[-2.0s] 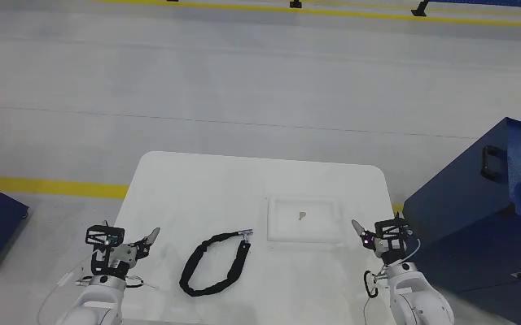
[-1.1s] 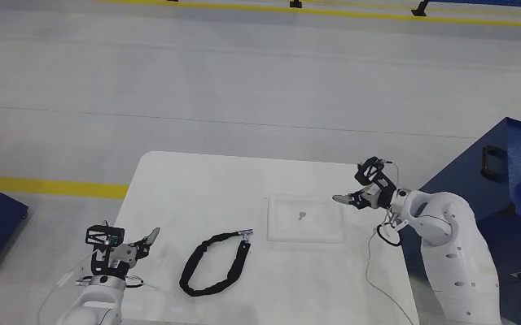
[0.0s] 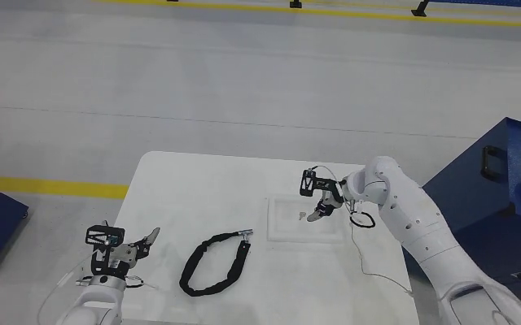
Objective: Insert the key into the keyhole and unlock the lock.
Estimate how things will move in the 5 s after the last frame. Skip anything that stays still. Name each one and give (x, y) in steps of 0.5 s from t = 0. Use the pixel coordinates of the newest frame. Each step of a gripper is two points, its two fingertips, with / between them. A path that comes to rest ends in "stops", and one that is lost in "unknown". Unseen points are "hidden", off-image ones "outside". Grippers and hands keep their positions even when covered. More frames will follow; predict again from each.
small metal key: (302, 215) (302, 215) (302, 215) (302, 215) (301, 213) (303, 207) (309, 202) (317, 204) (334, 231) (336, 238) (336, 238)
robot's left gripper: (107, 222)/(160, 229) (107, 222)/(160, 229) (107, 222)/(160, 229) (107, 222)/(160, 229) (107, 222)/(160, 229) (107, 222)/(160, 229) (107, 222)/(160, 229) (107, 222)/(160, 229) (107, 222)/(160, 229) (107, 222)/(160, 229) (160, 197)/(200, 232)
robot's right gripper: (308, 222)/(314, 184) (305, 229)/(308, 190) (301, 222)/(302, 204) (299, 221)/(300, 207) (298, 215)/(298, 214) (297, 207)/(297, 207) (292, 185)/(292, 185) (321, 201)/(321, 201) (341, 230)/(341, 229) (343, 235)/(343, 235) (343, 235)/(343, 235)

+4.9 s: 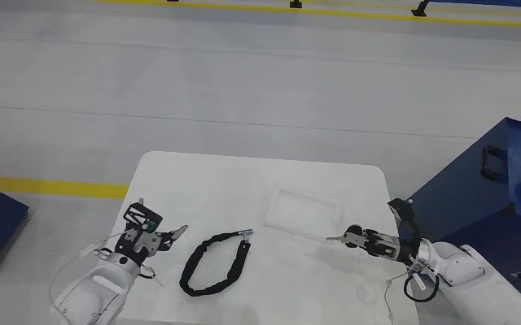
black sleeved chain lock: (216, 262) (216, 262) (216, 262) (216, 262) (216, 262) (216, 262) (216, 262) (216, 262) (216, 262) (219, 259) (228, 245)
robot's left gripper: (143, 201)/(189, 227) (203, 199)/(222, 246) (214, 201)/(229, 247) (225, 207)/(229, 253) (227, 214)/(230, 254) (231, 224)/(233, 249) (231, 226)/(233, 246) (233, 231)/(234, 242) (235, 231)/(236, 239) (237, 232)/(238, 233) (245, 212)/(245, 213)

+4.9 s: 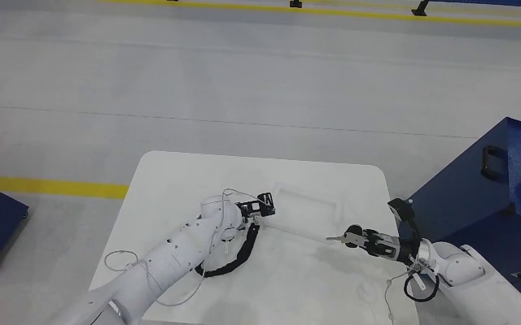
black sleeved chain lock: (228, 245) (226, 243) (237, 238) (243, 239) (243, 244) (248, 242) (250, 265) (251, 270) stops
robot's left gripper: (245, 214)/(245, 215) (239, 213)/(239, 214) (238, 215)/(238, 216) (246, 225)/(246, 226) (246, 228)/(246, 229) (252, 228)/(253, 229) (249, 252)/(249, 254) (247, 258)/(247, 260) (250, 255)/(250, 256) (250, 253)/(250, 254) (250, 250)/(250, 251)

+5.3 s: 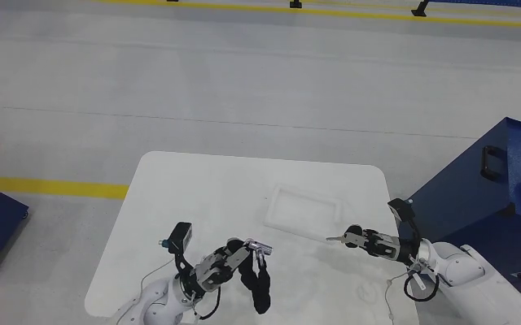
small metal key: (336, 238) (336, 238) (336, 238) (334, 239) (318, 257) (303, 278) (295, 273) (288, 262) (281, 251) (278, 249) (276, 249)
black sleeved chain lock: (254, 272) (250, 270) (248, 266) (243, 268) stops
robot's left gripper: (248, 245)/(248, 246) (245, 244)/(245, 245) (241, 236)/(240, 237) (233, 238)/(232, 238) stops
robot's right gripper: (343, 235)/(343, 235) (343, 235)/(343, 235) (343, 235)/(343, 235) (343, 235)/(343, 235) (313, 267)/(313, 266) (307, 277)/(307, 276) (308, 252)/(308, 251) (293, 245)/(293, 244) stops

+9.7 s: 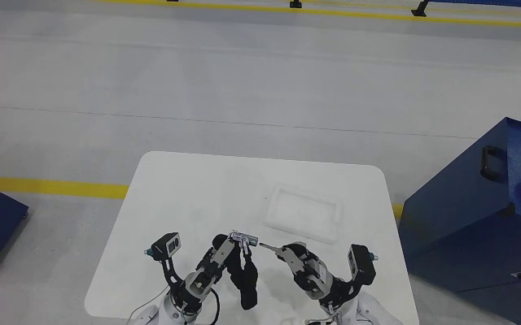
small metal key: (270, 248) (269, 247) (268, 246) (268, 246) (267, 246) (266, 246) (267, 246) (266, 247) (265, 246) (263, 245) (260, 245)
robot's right gripper: (283, 248)/(283, 247) (281, 247)/(281, 247) (279, 247)/(279, 246) (279, 245)/(279, 245) (278, 246)/(278, 246) (276, 248)/(276, 247) (277, 246)/(277, 246) (277, 247)/(277, 246) (274, 247)/(274, 246) (269, 247)/(269, 246) (269, 244)/(269, 244)

